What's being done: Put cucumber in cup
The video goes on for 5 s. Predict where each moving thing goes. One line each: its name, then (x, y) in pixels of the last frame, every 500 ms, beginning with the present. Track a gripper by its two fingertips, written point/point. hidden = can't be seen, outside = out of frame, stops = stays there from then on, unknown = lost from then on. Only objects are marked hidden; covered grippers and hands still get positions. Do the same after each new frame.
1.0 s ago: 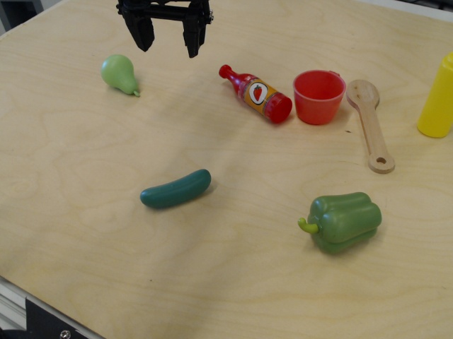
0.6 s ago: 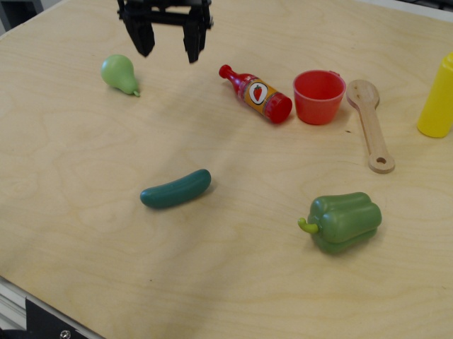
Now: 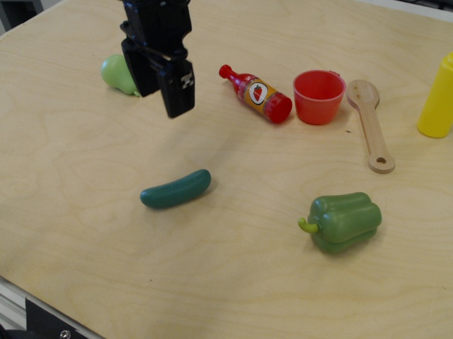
dark green toy cucumber: (176, 191) (176, 191) (176, 191) (176, 191) (175, 184) (206, 134) (237, 84) (261, 66) (280, 71) (291, 77) (303, 83)
black robot gripper: (149, 93)/(181, 114) (149, 144)/(168, 175) (149, 173)/(162, 211) (151, 182)/(166, 219) (152, 191)/(160, 210) (182, 139)/(192, 158) (211, 88)/(224, 106) (235, 70)/(249, 86) (256, 73)/(268, 89) (267, 78)/(279, 94) (275, 77)/(290, 97)

